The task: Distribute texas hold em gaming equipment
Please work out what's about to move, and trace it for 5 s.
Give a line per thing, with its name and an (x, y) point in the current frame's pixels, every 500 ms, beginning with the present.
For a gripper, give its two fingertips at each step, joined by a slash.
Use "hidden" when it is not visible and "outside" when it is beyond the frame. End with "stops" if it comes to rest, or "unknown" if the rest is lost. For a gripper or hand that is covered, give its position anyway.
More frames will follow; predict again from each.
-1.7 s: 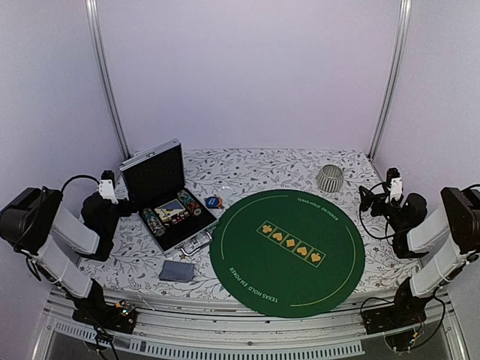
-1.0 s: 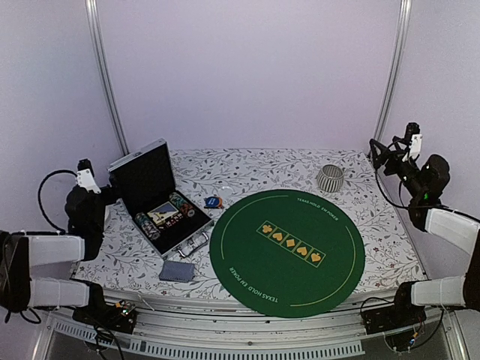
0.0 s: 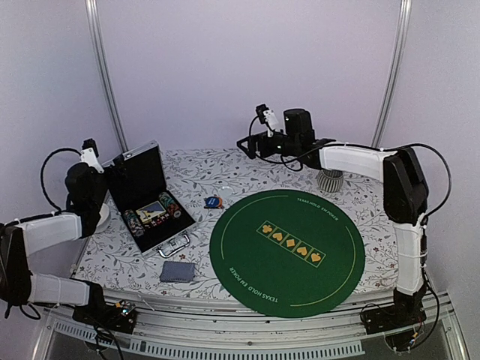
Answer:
clear round dealer button: (226, 193) (226, 193) (226, 193) (227, 196) (227, 199) (228, 199) (230, 200) (236, 184) (289, 216) (268, 252) (255, 271)
blue small blind button: (212, 201) (212, 201) (213, 202) (218, 208) (221, 212) stops
robot's left gripper: (99, 163)/(122, 156) (95, 156)/(120, 149) (99, 156)/(123, 149) (100, 155)/(124, 150) (100, 155)/(124, 150) (100, 155)/(124, 149) (99, 154)/(123, 148) (103, 144)/(128, 140) (128, 141)/(153, 142) (143, 146)/(167, 150) (143, 147)/(168, 151)
robot's right gripper: (237, 145)/(256, 138) (217, 194)/(232, 184) (220, 195)/(233, 187) (219, 198)/(232, 189) (220, 197)/(234, 188) (223, 195)/(235, 188) (228, 197)/(239, 190) (230, 177)/(242, 170) (287, 213)/(301, 207) (275, 251)/(287, 242) (247, 288)/(255, 273)

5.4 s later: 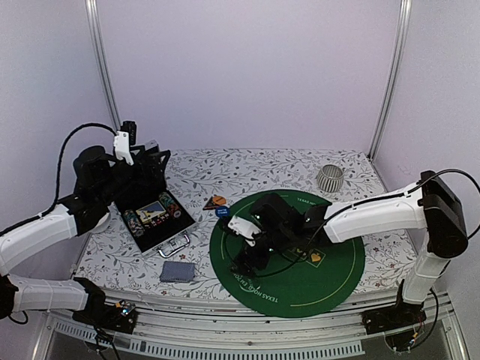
robot's left gripper: (145, 148)/(170, 153) (168, 165)/(184, 169) (189, 200)/(199, 202) (189, 201)/(199, 203) (189, 201)/(199, 203) (189, 201)/(199, 203) (186, 202)/(197, 205) (190, 193)/(208, 200) (211, 214)/(224, 222) (210, 208)/(224, 215) (210, 212)/(222, 220)
robot's right gripper: (229, 268)/(243, 243) (227, 199)/(237, 198) (223, 207)/(230, 208) (223, 206)/(229, 207) (224, 209)/(228, 210) (225, 212)/(227, 212) (230, 217)/(231, 218) (262, 201)/(271, 200) (268, 194)/(281, 193) (268, 194)/(281, 193) (265, 199)/(279, 198)

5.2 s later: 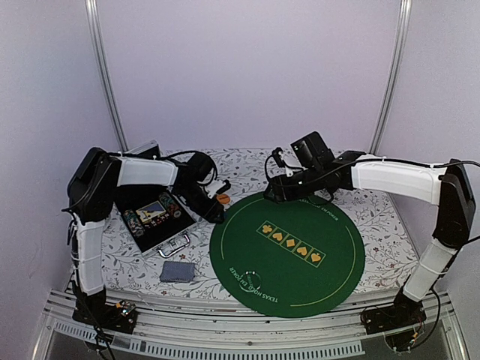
blue small blind button: hidden hidden hidden hidden (248, 216) (253, 215) (256, 216) (278, 212) (313, 224) (326, 241) (327, 247)
robot's left gripper: (211, 215)/(223, 222) (213, 212)/(225, 219) (215, 213)/(224, 219) (212, 215)/(222, 221) (234, 208)/(241, 219) (252, 207)/(257, 222) (249, 205)/(254, 220) (257, 200)/(267, 228) (239, 201)/(258, 217) (228, 213)/(248, 228) (222, 215)/(242, 230)
robot's right gripper: (264, 196)/(279, 194) (264, 201)/(279, 198) (265, 203)/(280, 199) (271, 205)/(286, 201) (263, 195)/(275, 193) (257, 205)/(265, 204) (255, 209)/(258, 209) (282, 205)/(283, 205) (326, 224)/(327, 224) (332, 236)/(332, 236) (332, 243)/(333, 243)

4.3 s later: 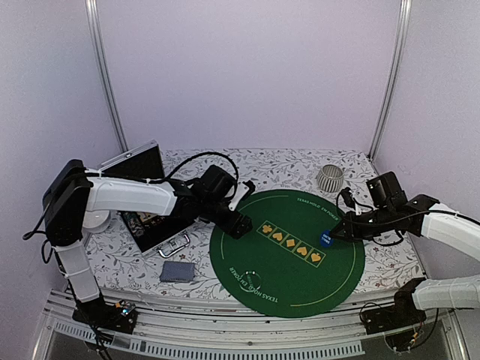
blue small blind button: (325, 238) (327, 245) (322, 247) (292, 228) (262, 210) (247, 208) (241, 213) (236, 218) stops
robot's left gripper: (232, 213)/(251, 228) (223, 215)/(242, 230) (221, 214)/(240, 229) (217, 209)/(237, 223) (202, 202)/(224, 215) (198, 203)/(220, 215) (191, 205)/(214, 217) (190, 203)/(213, 215) (203, 182)/(228, 193) (213, 194)/(232, 205) (216, 191)/(232, 202)
robot's right gripper: (330, 235)/(331, 235) (332, 239)/(333, 239) (331, 249)/(332, 249) (311, 242)/(311, 242) (263, 204)/(264, 204) (251, 204)/(252, 204) (246, 204)/(247, 204) (239, 215)/(240, 215) (241, 209)/(252, 211) (260, 203)/(276, 204) (263, 209)/(279, 209)

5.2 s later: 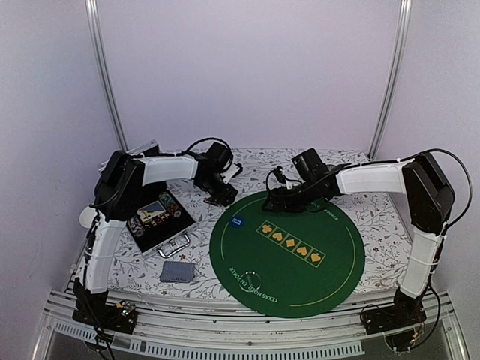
orange big blind button: hidden hidden hidden hidden (225, 203) (224, 204) (221, 205) (221, 193) (243, 195) (270, 187) (299, 192)
robot's left gripper: (217, 190)/(231, 201) (221, 193)/(231, 202) (222, 193)/(229, 200) (224, 195)/(225, 195) (225, 197)/(225, 197) (226, 200)/(226, 200) (220, 211)/(222, 212) (221, 202)/(221, 202) (246, 203)/(246, 203) (245, 193)/(248, 208) (220, 178)/(240, 195)
robot's right gripper: (263, 209)/(279, 209) (262, 210)/(278, 210) (262, 211)/(278, 211) (262, 211)/(278, 212) (259, 210)/(274, 211) (245, 204)/(254, 204) (240, 202)/(248, 202) (251, 197)/(258, 196) (247, 190)/(248, 182) (255, 190)/(255, 189) (320, 205)/(321, 205)

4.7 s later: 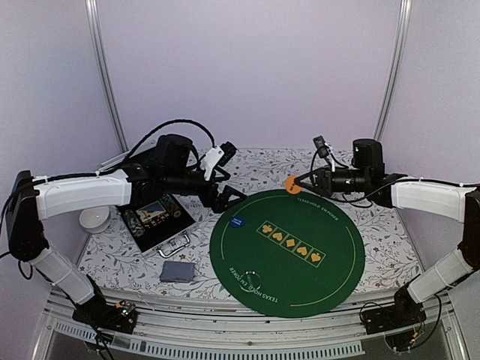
orange big blind button: (293, 184) (305, 200) (318, 215) (318, 215) (319, 219) stops
robot's left gripper: (229, 178)/(245, 197) (217, 182)/(237, 198) (215, 181)/(235, 198) (212, 181)/(233, 197) (202, 180)/(224, 192) (195, 191)/(217, 201) (185, 184)/(210, 194) (160, 205)/(180, 212) (134, 210)/(152, 218) (126, 215)/(148, 217) (124, 226)/(144, 222)
robot's right gripper: (296, 181)/(297, 181) (321, 216)/(321, 217) (321, 212)/(322, 212) (321, 211)/(322, 212) (323, 202)/(340, 211) (320, 201)/(341, 208) (307, 192)/(329, 196) (300, 192)/(321, 193) stops

